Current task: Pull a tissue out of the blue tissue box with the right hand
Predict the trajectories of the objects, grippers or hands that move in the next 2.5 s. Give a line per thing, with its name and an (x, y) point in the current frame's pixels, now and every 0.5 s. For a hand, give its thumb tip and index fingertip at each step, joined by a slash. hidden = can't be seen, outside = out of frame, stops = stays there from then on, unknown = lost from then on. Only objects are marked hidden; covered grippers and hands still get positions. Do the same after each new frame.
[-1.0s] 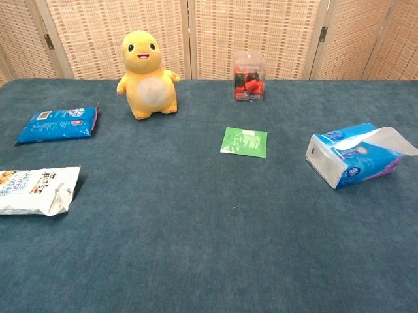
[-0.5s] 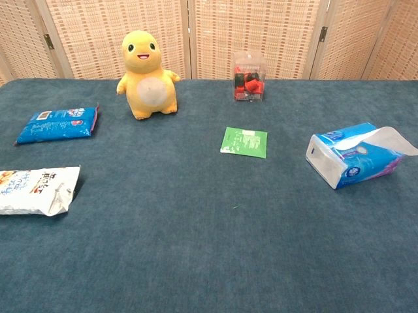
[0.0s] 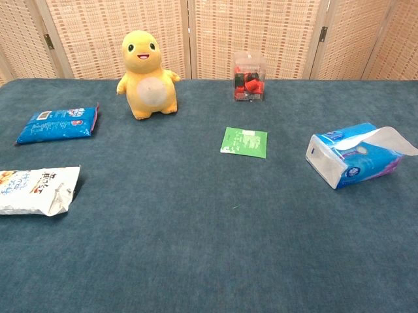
white tissue: (379, 140) (379, 140) (379, 131) (389, 96) (400, 191) (411, 236)
right hand: outside (394, 153)/(386, 127) (397, 127)/(397, 118) outside outside outside

